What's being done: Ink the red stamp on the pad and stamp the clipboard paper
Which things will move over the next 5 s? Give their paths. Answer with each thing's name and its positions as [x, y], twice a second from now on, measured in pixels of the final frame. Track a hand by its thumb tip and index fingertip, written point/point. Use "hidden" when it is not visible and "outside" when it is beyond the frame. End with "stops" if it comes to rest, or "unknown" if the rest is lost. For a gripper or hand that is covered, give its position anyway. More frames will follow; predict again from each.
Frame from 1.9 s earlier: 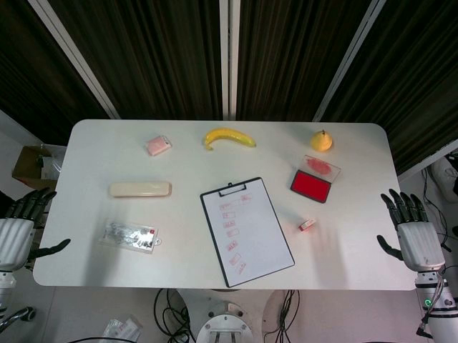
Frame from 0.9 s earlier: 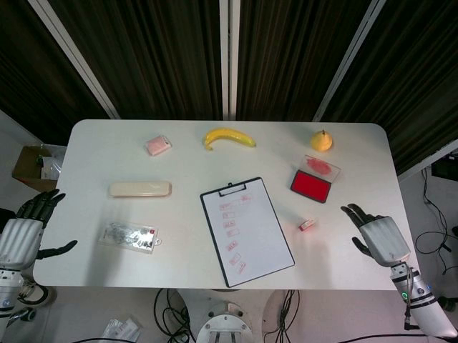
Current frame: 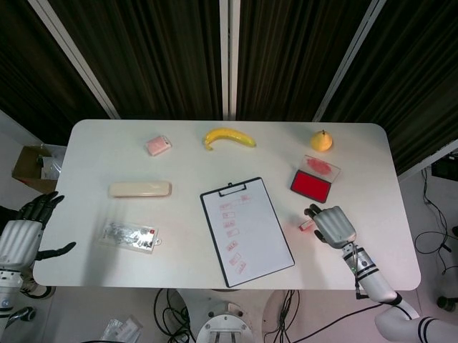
small red and white stamp: [307, 224] [307, 224] [306, 224] [306, 224] [315, 203] [319, 189] [318, 184] [317, 183] [317, 182] [316, 182] [288, 178]
right robot hand: [315, 232]/[305, 213] [310, 229]/[303, 217] [308, 227]/[303, 219] [307, 226]/[302, 219] [316, 206]/[313, 197] [319, 193]/[317, 183] [317, 188]/[315, 179] [316, 186]/[314, 178] [316, 186]/[313, 177] [314, 186]/[312, 177] [290, 182]/[288, 173]
human hand: outside outside outside outside outside outside [2, 170]/[9, 169] [17, 143]/[25, 141] [27, 134]/[33, 135] [22, 136]/[29, 137] [33, 152]/[40, 152]

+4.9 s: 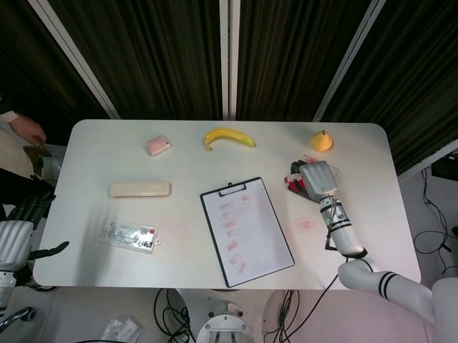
small red and white stamp: [293, 178] [271, 180] [258, 182] [256, 184] [255, 184] [255, 185] [256, 185] [255, 186] [255, 176] [288, 197] [302, 216]
left robot hand: [69, 242]/[56, 196] [65, 243]/[51, 197] [62, 244]/[48, 198] [61, 244]/[46, 197] [59, 244]/[43, 197] [57, 244]/[42, 198] [57, 243]/[42, 197] [57, 244]/[41, 197] [58, 244]/[43, 197] [64, 245]/[49, 199] [65, 246]/[51, 200]
right robot hand: [295, 182]/[293, 173] [272, 183]/[269, 175] [257, 185]/[253, 176] [256, 186]/[251, 178] [255, 187]/[250, 179] [255, 188]/[250, 179] [255, 188]/[251, 179] [254, 189]/[250, 180] [256, 180]/[251, 171] [290, 200]/[287, 192] [305, 219]/[301, 211]
human hand: [37, 145]/[44, 145] [17, 181]/[25, 181] [11, 196]/[20, 195] [26, 176]/[34, 174] [35, 155]/[40, 155] [31, 146]/[37, 146] [34, 147]/[39, 146] [33, 148]/[39, 148] [24, 167]/[32, 166] [8, 186]/[17, 186] [21, 171]/[29, 170]

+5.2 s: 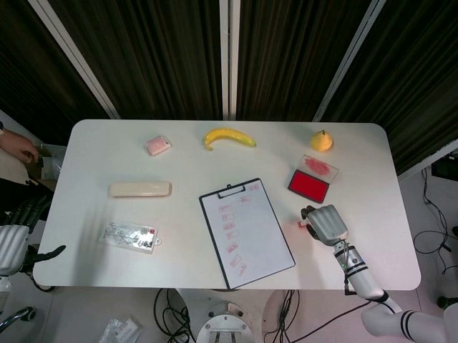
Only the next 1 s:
human hand: [29, 161]/[37, 161] [37, 151]/[44, 149] [24, 181]/[34, 179]

